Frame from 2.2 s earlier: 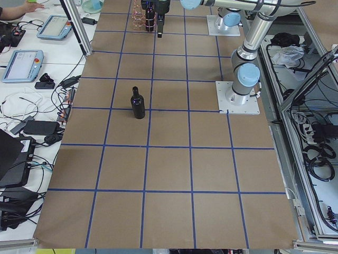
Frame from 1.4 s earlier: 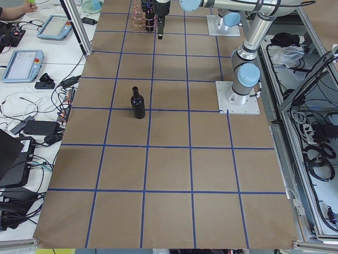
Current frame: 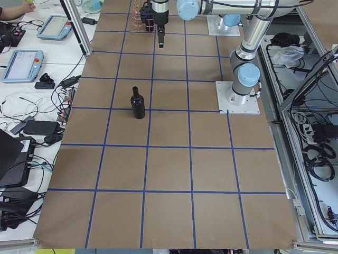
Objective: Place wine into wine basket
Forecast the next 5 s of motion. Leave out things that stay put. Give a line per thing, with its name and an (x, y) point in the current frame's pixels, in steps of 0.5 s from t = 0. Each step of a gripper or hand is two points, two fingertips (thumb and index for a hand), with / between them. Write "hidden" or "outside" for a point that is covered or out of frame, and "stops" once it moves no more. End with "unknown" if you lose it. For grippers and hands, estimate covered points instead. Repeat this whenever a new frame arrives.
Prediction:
robot's left gripper: (162, 47)/(161, 37) (162, 49)/(161, 39) (161, 47)/(161, 37) (161, 48)/(161, 37) (154, 59)/(153, 48) (145, 75)/(144, 62) (137, 85)/(136, 73) (132, 94)/(133, 81) (130, 99)/(131, 87) (132, 99)/(133, 90) (135, 98)/(136, 91)

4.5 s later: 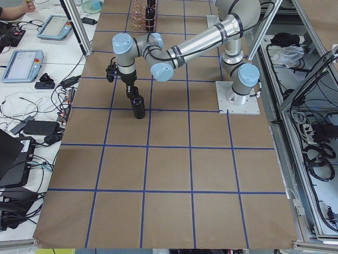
dark wine bottle: (138, 104) (138, 104) (138, 105) (138, 100) (137, 90) (145, 75) (156, 59) (164, 50) (170, 46) (175, 44) (176, 45)
green block: (30, 0) (30, 0) (30, 0) (31, 1) (32, 1) (33, 1) (36, 3) (36, 3) (35, 2) (36, 2) (39, 5)
human hand: (31, 3)/(34, 4) (32, 3)/(36, 5) (33, 3)/(38, 7) (33, 4)/(38, 7) (33, 3)/(38, 5) (33, 4)/(39, 6) (34, 5)/(39, 8) (34, 5)/(39, 8) (33, 5)/(39, 7) (34, 5)/(39, 6) (37, 7)/(42, 5)
robot's left gripper: (132, 99)/(133, 90) (135, 98)/(135, 91) (136, 99)/(136, 92) (136, 97)/(136, 93) (136, 84)/(136, 79) (141, 61)/(141, 57) (155, 47)/(155, 43) (169, 39)/(169, 35) (176, 36)/(176, 32) stops

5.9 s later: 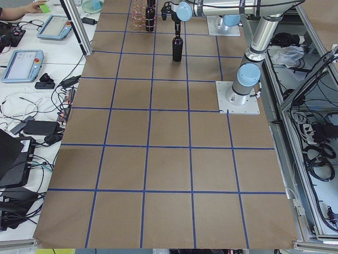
robot's left gripper: (178, 39)/(178, 35) (174, 30)/(175, 21) (160, 26)/(161, 15) (149, 41)/(149, 29) (149, 50)/(148, 38) (151, 54)/(149, 42) (152, 51)/(150, 38) (153, 48)/(152, 36) (153, 47)/(152, 35) (155, 46)/(155, 34) (157, 46)/(156, 34)
robot's right gripper: outside outside outside outside outside (164, 14)/(166, 6) (171, 28)/(173, 20) (174, 38)/(176, 29) (176, 38)/(178, 31) (178, 37)/(179, 33) (178, 36)/(178, 33)

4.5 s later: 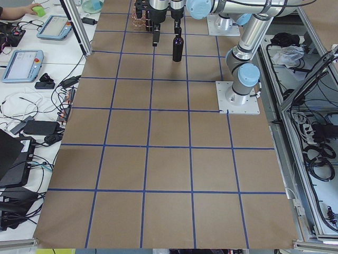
dark wine bottle: (178, 47) (178, 47) (177, 42) (174, 29) (169, 18) (161, 10) (154, 3) (152, 5) (151, 7) (151, 8) (151, 10)
robot's left gripper: (155, 46)/(154, 34) (157, 46)/(156, 34) (157, 47)/(157, 34) (158, 48)/(157, 35) (160, 48)/(160, 36) (163, 41)/(163, 30) stops
robot's right gripper: (178, 38)/(179, 33) (178, 36)/(178, 33) (177, 35)/(177, 32) (173, 21)/(173, 19) outside outside outside outside outside outside outside

